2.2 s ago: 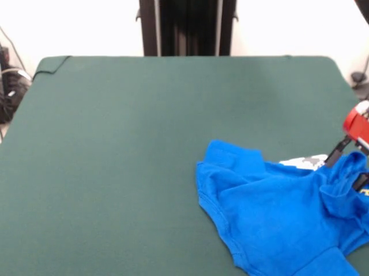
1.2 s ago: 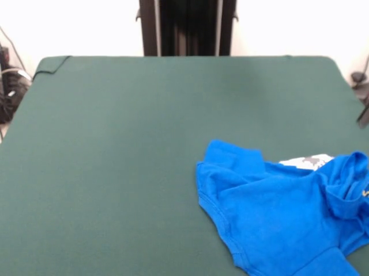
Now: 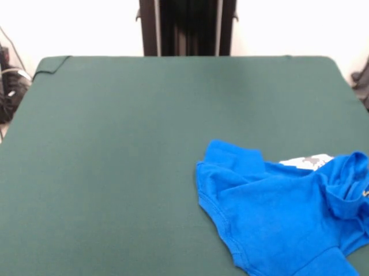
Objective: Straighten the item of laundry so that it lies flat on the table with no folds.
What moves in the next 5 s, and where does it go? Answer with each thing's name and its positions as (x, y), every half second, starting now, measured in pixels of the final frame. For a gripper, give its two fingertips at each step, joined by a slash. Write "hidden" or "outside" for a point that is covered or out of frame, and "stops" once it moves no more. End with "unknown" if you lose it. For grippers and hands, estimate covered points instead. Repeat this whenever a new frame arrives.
blue shirt: (287, 210) (287, 210) (287, 210) (287, 211) (287, 212) (287, 213) (285, 219) (283, 223) (280, 226) stops
gripper: outside/(363, 91) (325, 141)/(301, 118) (284, 181)/(265, 158) (269, 224)/(253, 201) (268, 242)/(252, 220) (269, 250)/(253, 228) (268, 259)/(250, 236) (263, 265)/(246, 242) outside/(229, 253) (223, 260)/(207, 237) (213, 246)/(198, 223)

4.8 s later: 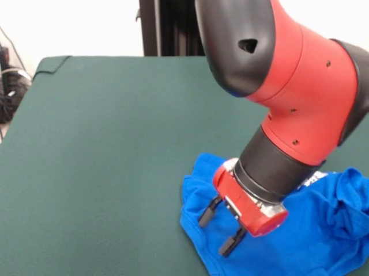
gripper: (219, 253)/(203, 231) (208, 244)/(194, 221) (185, 237)/(173, 215) (184, 186)/(171, 166) (186, 189)/(172, 172) (180, 191)/(166, 172) (197, 189)/(181, 165) (267, 190)/(246, 165) (280, 203)/(259, 181) (271, 238)/(251, 218) (272, 252)/(252, 231)

